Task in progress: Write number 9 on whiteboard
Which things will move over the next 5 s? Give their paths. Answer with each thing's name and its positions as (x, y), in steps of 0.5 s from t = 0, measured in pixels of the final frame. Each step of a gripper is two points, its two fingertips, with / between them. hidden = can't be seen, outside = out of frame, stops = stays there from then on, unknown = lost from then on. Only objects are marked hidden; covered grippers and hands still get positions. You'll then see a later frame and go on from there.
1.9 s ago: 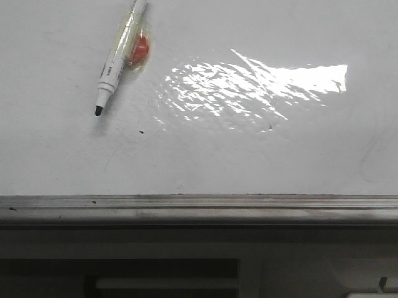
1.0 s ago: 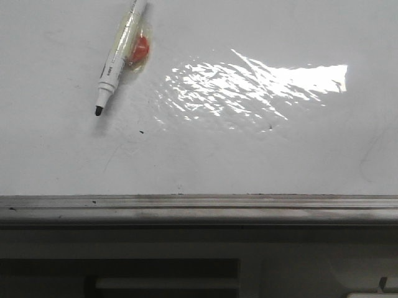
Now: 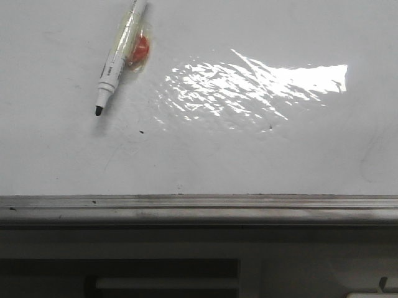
white marker with taped red magnet: (123, 51) (123, 51) (123, 51) (123, 51) (123, 51) (123, 51) (123, 51) (139, 55) (158, 61) (178, 66) (180, 69)
left gripper: outside outside outside outside outside outside (29, 20)/(0, 59) (55, 57)/(34, 76) (87, 103)/(77, 96) (119, 149)/(120, 117) (125, 162)/(127, 124)

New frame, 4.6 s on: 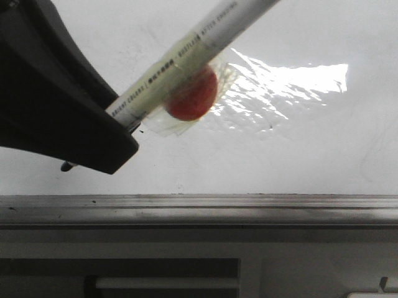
white marker with taped red magnet: (182, 67) (180, 69) (178, 72) (277, 0) (290, 0) (298, 1) (309, 12) (302, 20) (318, 9) (325, 44) (267, 0)
left gripper: (126, 158)/(128, 121) (124, 163)/(126, 125) (123, 167)/(125, 129) outside outside outside outside outside outside outside (0, 93)/(12, 47)
right gripper: outside outside (157, 76)/(177, 56) outside outside (305, 0)/(314, 0) (310, 7)/(322, 3) (301, 13)/(314, 5) (320, 3)/(331, 0) (320, 41)/(336, 30) outside

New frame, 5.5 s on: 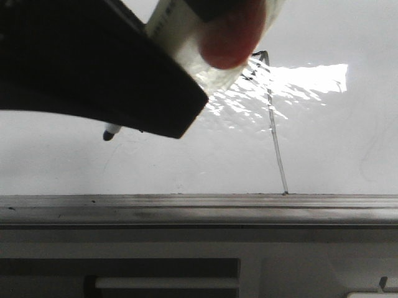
white marker with taped red magnet: (195, 11) (184, 37) (180, 52) (171, 41) (153, 48) (149, 55) (150, 60) (151, 63) (152, 64) stops
left gripper: (193, 117)/(171, 78) (179, 156)/(174, 118) (178, 184)/(169, 146) (187, 110)/(171, 120) (190, 30)/(179, 94) (194, 30)/(175, 91) (198, 23)/(181, 88) outside outside outside outside
right gripper: (196, 9)/(218, 0) (174, 34)/(199, 16) (222, 6)/(238, 3) outside outside outside outside outside outside outside outside

